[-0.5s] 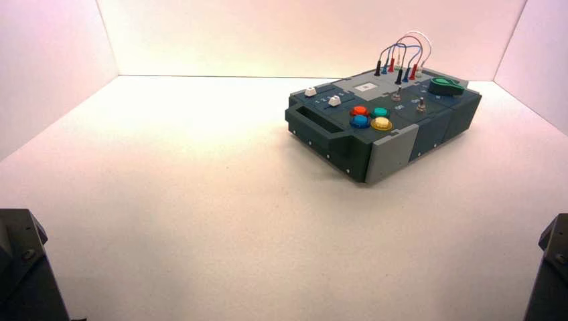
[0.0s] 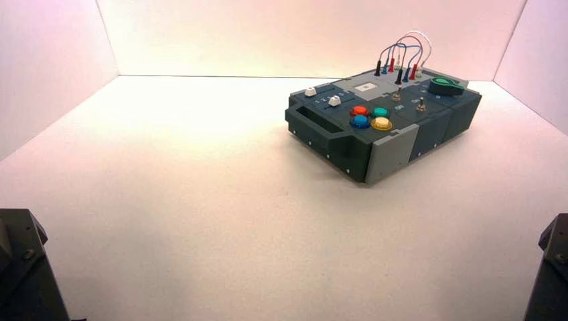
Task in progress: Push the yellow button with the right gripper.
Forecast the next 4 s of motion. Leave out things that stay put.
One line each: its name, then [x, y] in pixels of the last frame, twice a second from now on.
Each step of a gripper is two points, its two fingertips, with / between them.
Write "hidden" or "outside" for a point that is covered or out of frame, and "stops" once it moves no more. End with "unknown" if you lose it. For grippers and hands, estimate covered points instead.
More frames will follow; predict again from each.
robot's right gripper: outside outside outside outside [447, 20]/[450, 21] [427, 62]/[427, 62] [405, 90]/[405, 90] [399, 104]/[399, 104] [391, 119]/[391, 119]

